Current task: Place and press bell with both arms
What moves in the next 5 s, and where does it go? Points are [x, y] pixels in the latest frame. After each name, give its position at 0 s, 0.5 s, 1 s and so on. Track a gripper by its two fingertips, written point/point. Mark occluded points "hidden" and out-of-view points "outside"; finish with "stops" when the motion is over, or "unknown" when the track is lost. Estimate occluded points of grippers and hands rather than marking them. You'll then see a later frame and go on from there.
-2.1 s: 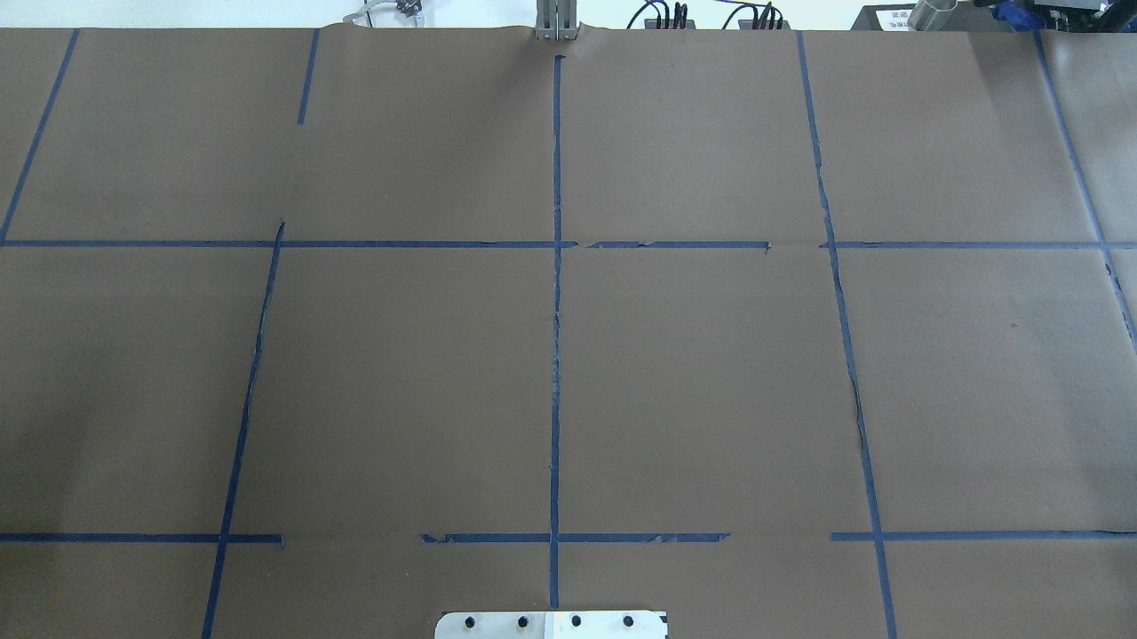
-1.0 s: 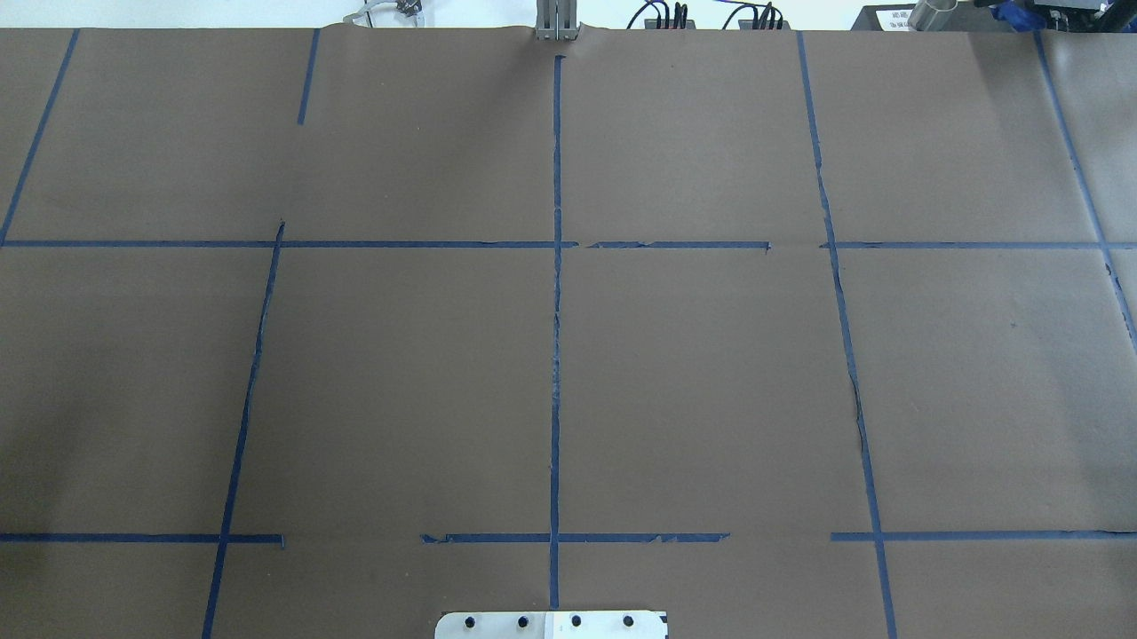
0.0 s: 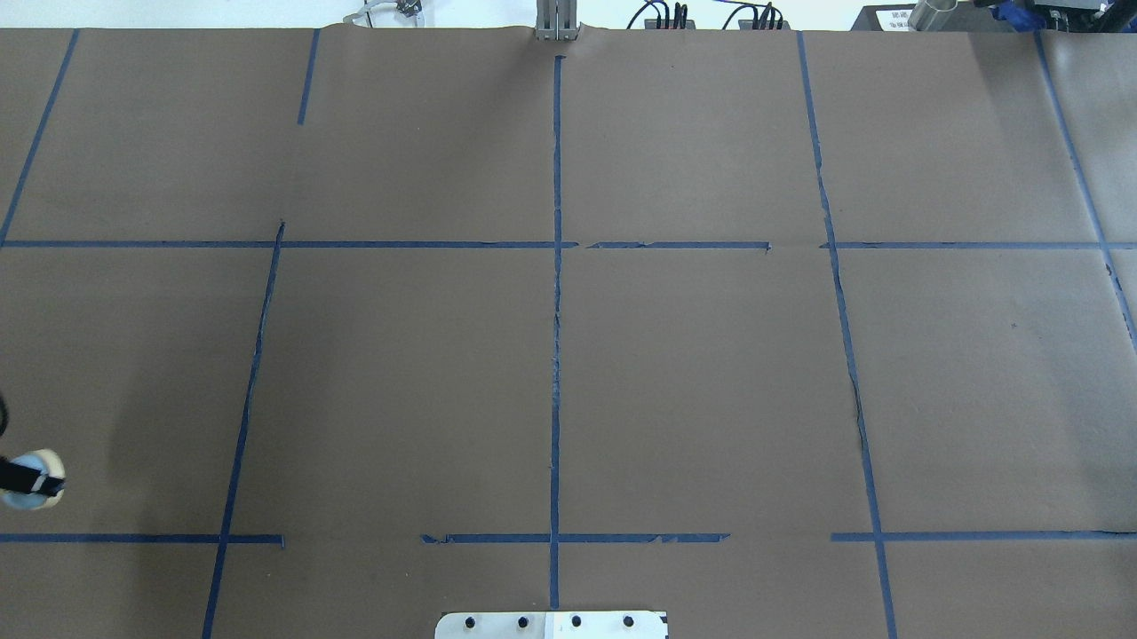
light blue bell: [32, 481] [216, 375] [439, 302] [535, 300] [556, 311] stops
robot's left gripper: [1, 488]/[39, 498] [226, 362]/[267, 362] [416, 303]/[462, 300] [518, 293]/[562, 291] [532, 310]/[575, 307] [528, 299]/[576, 296] [522, 273]/[585, 268] [440, 210]/[509, 197] [263, 198]/[334, 186] [159, 226]/[231, 219] [143, 235]/[216, 228]
robot's right gripper: outside outside outside outside outside outside outside [957, 248]/[1009, 250] [697, 246]/[753, 263] [545, 270]/[575, 281] [534, 285]/[534, 285]

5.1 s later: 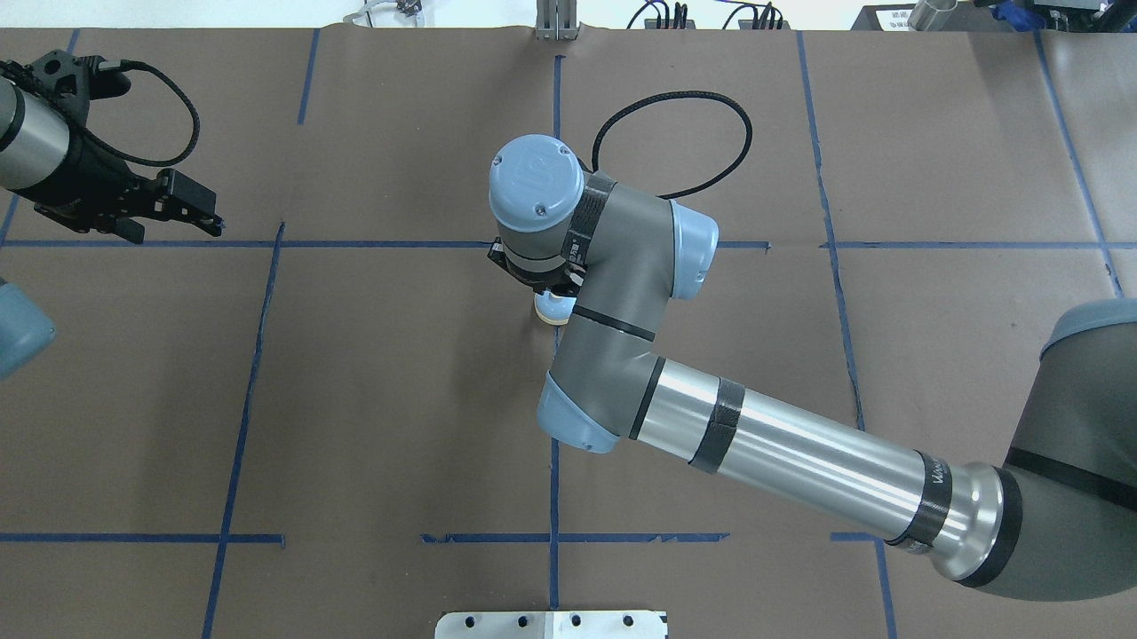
robot's left gripper: [143, 235]/[216, 228] [143, 237]/[216, 230] [143, 236]/[216, 229] [143, 236]/[216, 229] [143, 236]/[216, 229] [143, 236]/[216, 229] [143, 235]/[216, 228] [143, 235]/[216, 228] [143, 235]/[216, 228] [139, 236]/[212, 230] [67, 239]/[139, 247]
robot's right gripper: [536, 286]/[536, 286] [543, 292]/[543, 292] [558, 297]/[558, 297] [558, 295]/[558, 295] [558, 295]/[558, 295] [560, 296]/[560, 296] [561, 298]/[561, 298] [560, 297]/[560, 297] [563, 271]/[563, 271] [687, 233]/[687, 233] [939, 210]/[944, 210]

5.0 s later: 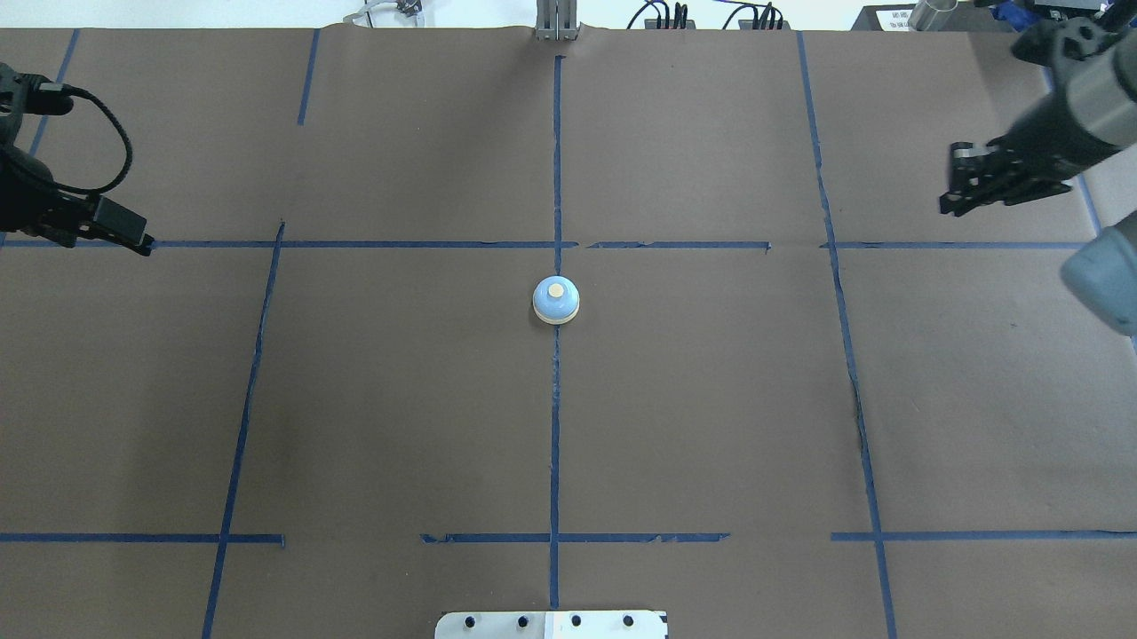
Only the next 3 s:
robot's left gripper: [67, 239]/[139, 247] outside outside outside outside outside outside
robot's right gripper: [939, 210]/[944, 210] [1121, 224]/outside outside outside outside outside outside

